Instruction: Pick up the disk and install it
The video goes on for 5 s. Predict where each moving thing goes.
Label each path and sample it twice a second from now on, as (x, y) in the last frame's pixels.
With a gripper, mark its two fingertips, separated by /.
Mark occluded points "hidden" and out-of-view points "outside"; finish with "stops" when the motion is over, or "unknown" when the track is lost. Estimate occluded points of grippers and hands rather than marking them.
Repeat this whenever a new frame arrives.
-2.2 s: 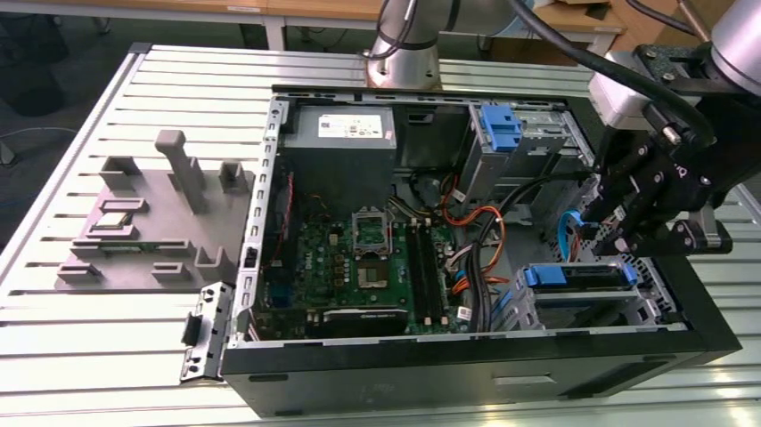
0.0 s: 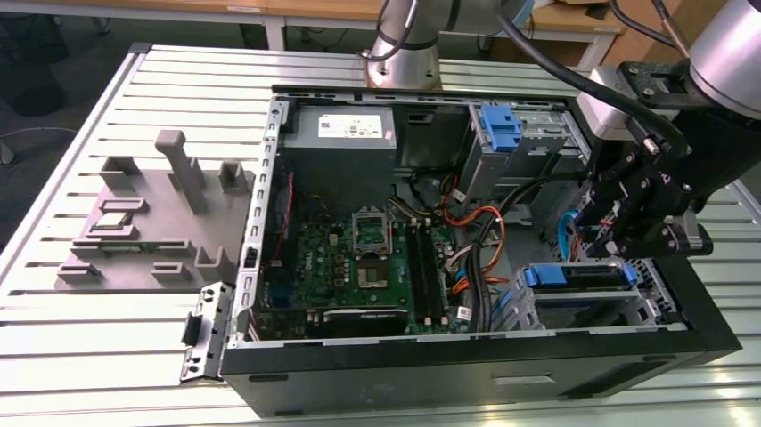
black robot gripper: (573, 224)/(587, 254) (576, 228)/(586, 250) (578, 231)/(584, 246) (579, 233)/(584, 245) (580, 233)/(585, 245) (580, 234)/(585, 246) (581, 236)/(586, 248) stops

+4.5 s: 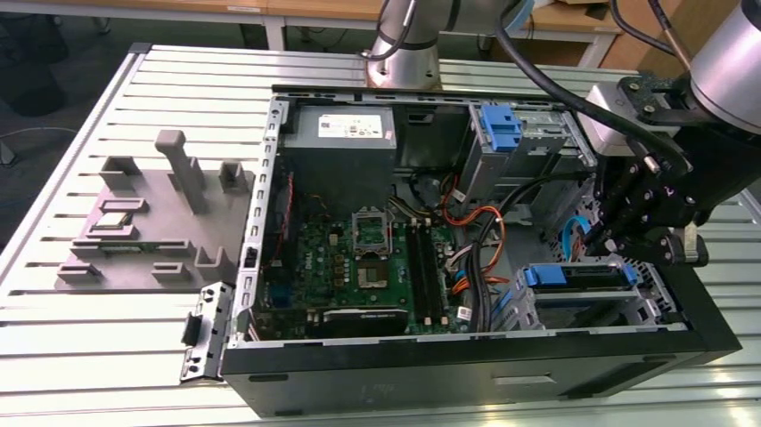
black robot gripper: (584, 240)/(587, 251) (584, 240)/(587, 251) (585, 242)/(588, 254) (585, 243)/(589, 255) (585, 243)/(589, 255) (585, 247)/(589, 258) (584, 249)/(587, 261) (581, 252)/(585, 263) stops

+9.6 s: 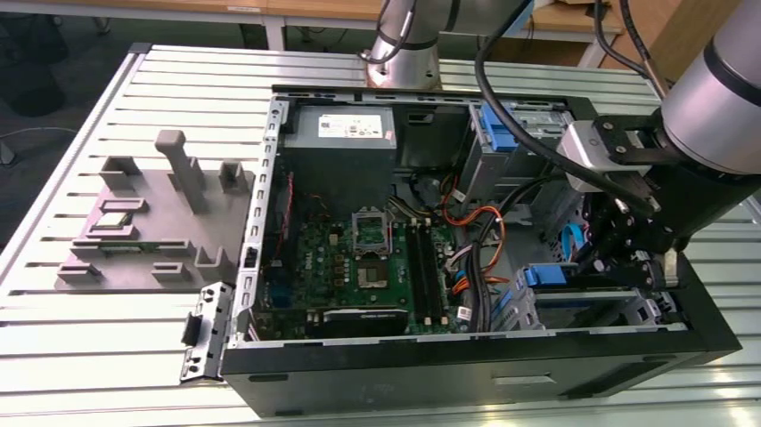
black robot gripper: (574, 259)/(578, 270) (574, 259)/(577, 271) (573, 259)/(577, 272) (574, 256)/(578, 272) (575, 253)/(580, 272) (579, 250)/(584, 270) (586, 247)/(591, 266) (591, 245)/(597, 264) stops

